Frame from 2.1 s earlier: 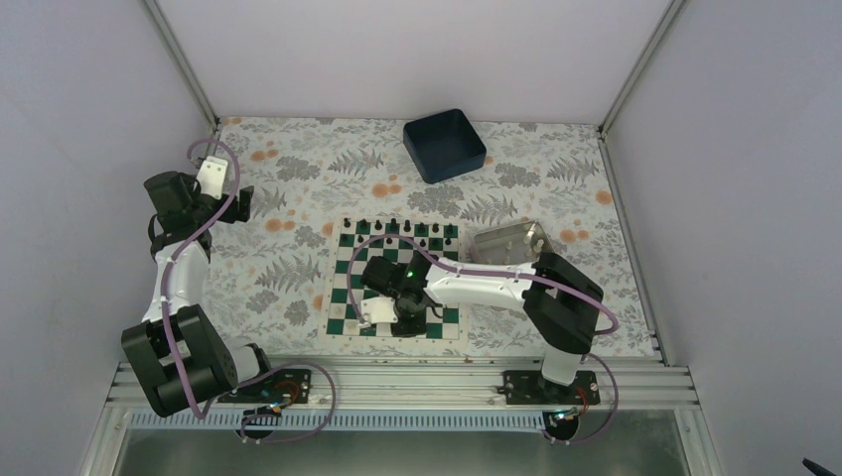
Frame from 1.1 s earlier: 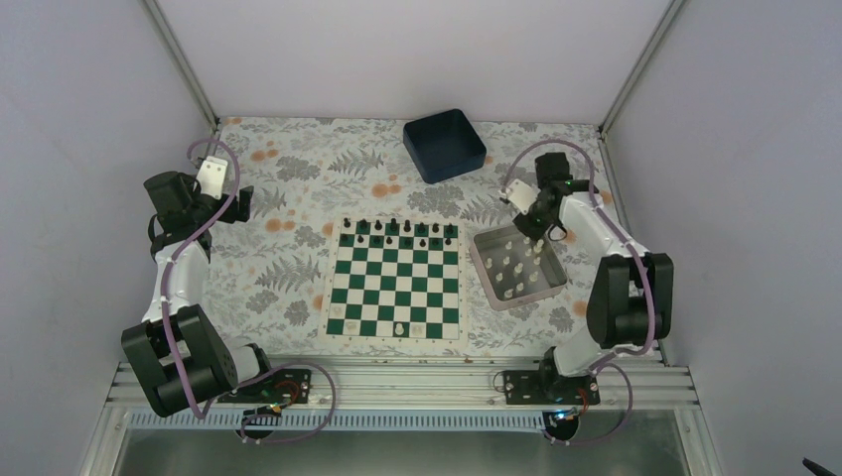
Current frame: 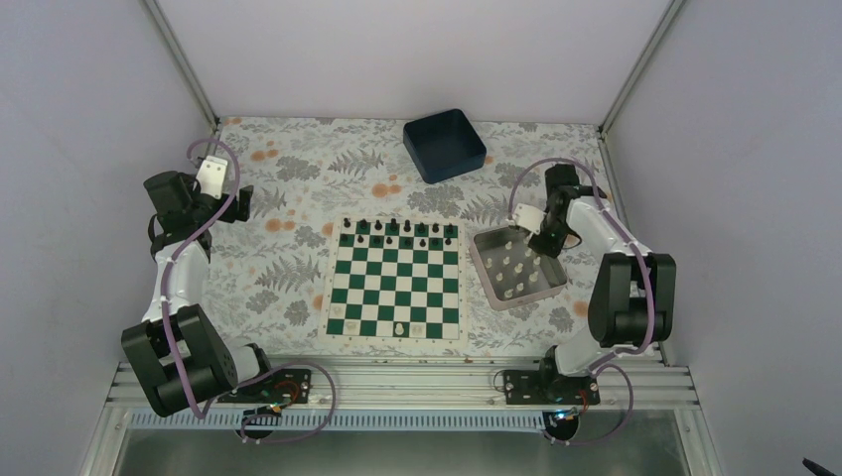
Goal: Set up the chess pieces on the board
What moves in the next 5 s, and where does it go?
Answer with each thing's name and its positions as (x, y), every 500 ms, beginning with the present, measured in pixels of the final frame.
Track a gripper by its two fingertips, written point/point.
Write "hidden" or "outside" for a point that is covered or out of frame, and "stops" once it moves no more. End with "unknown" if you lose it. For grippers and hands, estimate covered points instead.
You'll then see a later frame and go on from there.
robot's right gripper: (539, 252)/(547, 235) (543, 250)/(543, 233) (542, 248)/(542, 234) (541, 250)/(541, 238) (543, 247)/(543, 243) (513, 223)/(512, 219) (416, 273)/(414, 269) (388, 326)/(384, 323) stops

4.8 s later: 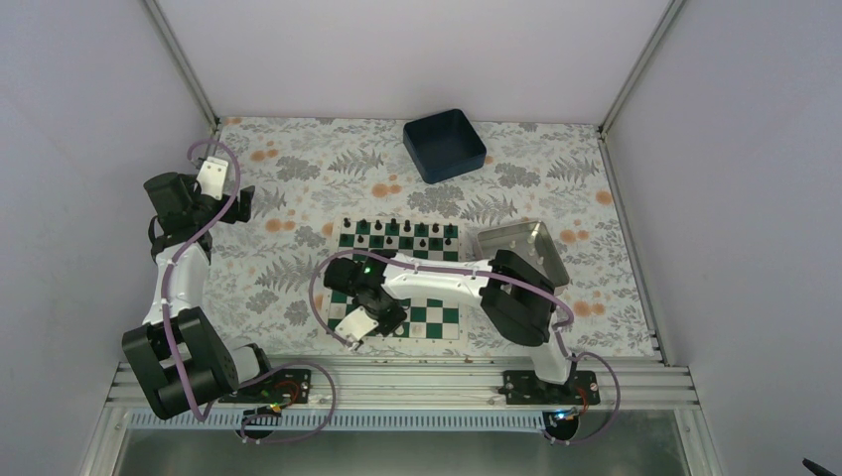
robot's right gripper: (382, 327)/(379, 323) (385, 329)/(382, 325) (386, 330)/(379, 322) (391, 302)/(384, 290) (525, 227)/(529, 215) (531, 237)/(534, 227) (530, 239)/(533, 230) (530, 244)/(533, 236) (532, 243)/(533, 241) (455, 222)/(455, 220) (377, 283)/(376, 281)

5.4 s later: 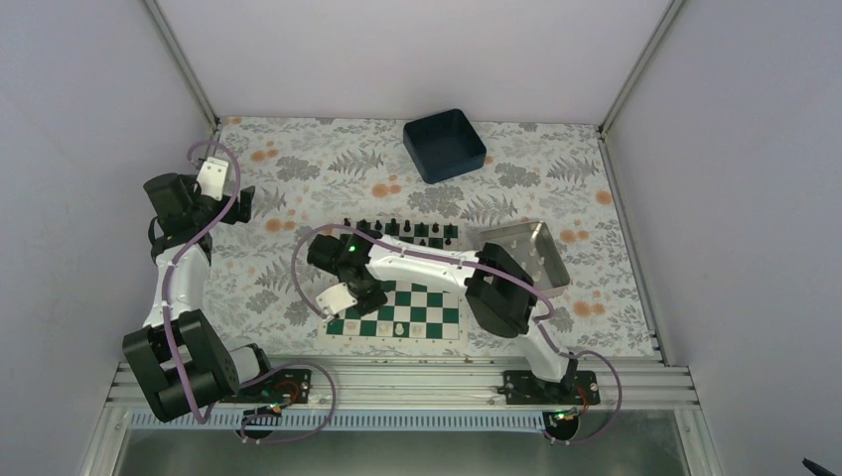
robot's right gripper: (364, 304)/(362, 301) (352, 310)/(350, 307) (353, 315)/(350, 310) (363, 308)/(359, 299) (471, 222)/(473, 211) (527, 234)/(531, 224) (532, 251)/(536, 242) (534, 254)/(536, 249) (534, 240)/(535, 238) (428, 246)/(428, 243) (388, 301)/(387, 299)

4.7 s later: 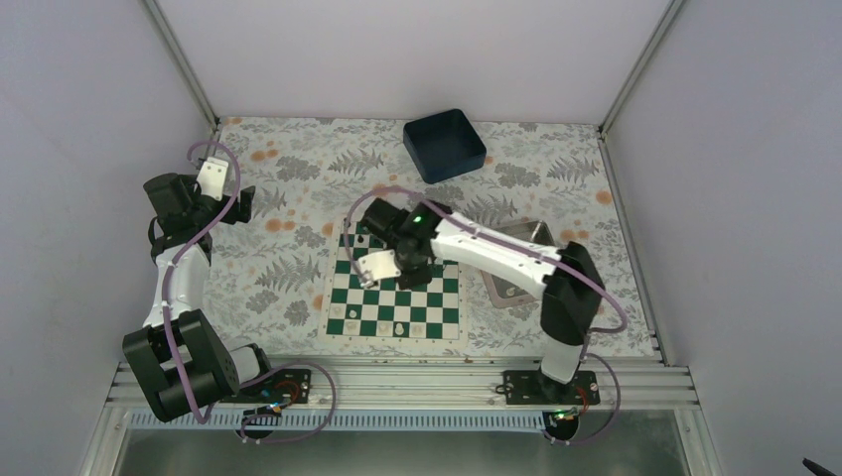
robot's right gripper: (403, 277)/(402, 274) (379, 309)/(378, 307) (371, 312)/(370, 310) (370, 314)/(369, 311) (370, 312)/(367, 305) (409, 272)/(407, 259) (515, 231)/(520, 220) (513, 240)/(517, 231) (514, 247)/(517, 242) (516, 238)/(516, 236) (440, 242)/(440, 240)

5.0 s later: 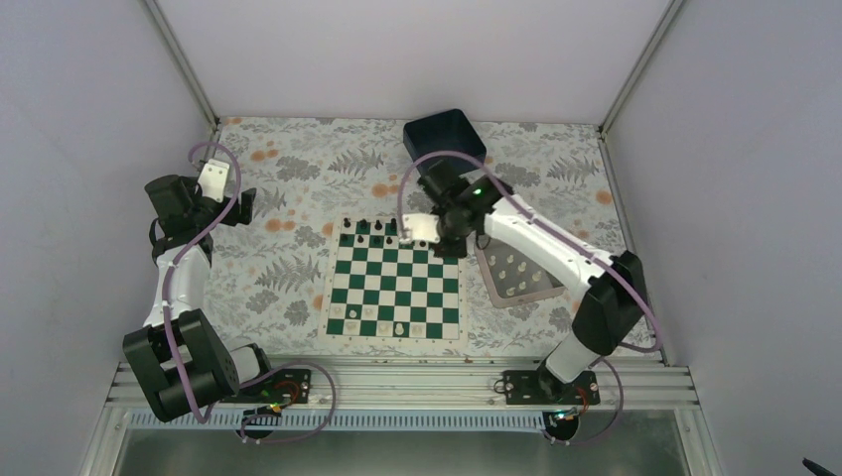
robot's right gripper: (434, 247)/(434, 245) (395, 306)/(394, 303) (389, 314)/(387, 311) (387, 314)/(386, 311) (388, 312)/(386, 306) (417, 281)/(415, 269) (505, 245)/(510, 234) (511, 254)/(516, 244) (509, 260)/(513, 252) (512, 257)/(512, 256) (440, 236)/(440, 235)

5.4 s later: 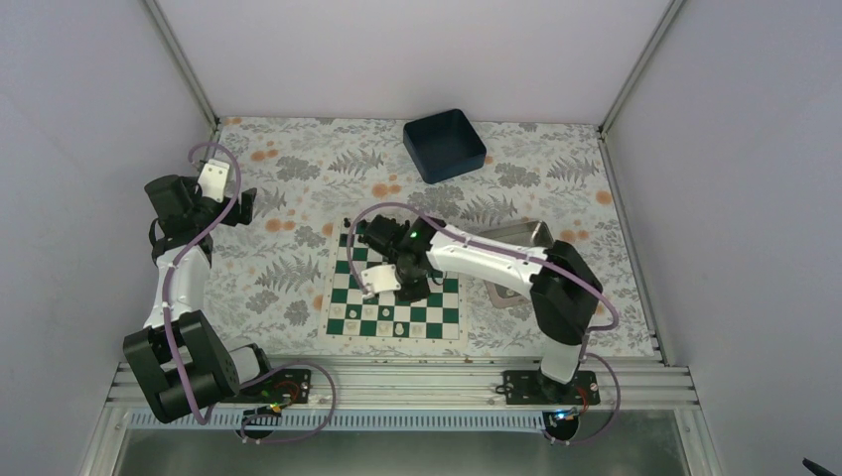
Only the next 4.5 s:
robot's right gripper: (403, 293)/(403, 291) (403, 314)/(403, 313) (401, 313)/(400, 311) (405, 318)/(402, 309) (451, 257)/(453, 244) (519, 255)/(524, 244) (522, 265)/(528, 255) (523, 265)/(525, 263) (487, 244)/(488, 241) (449, 310)/(449, 308)

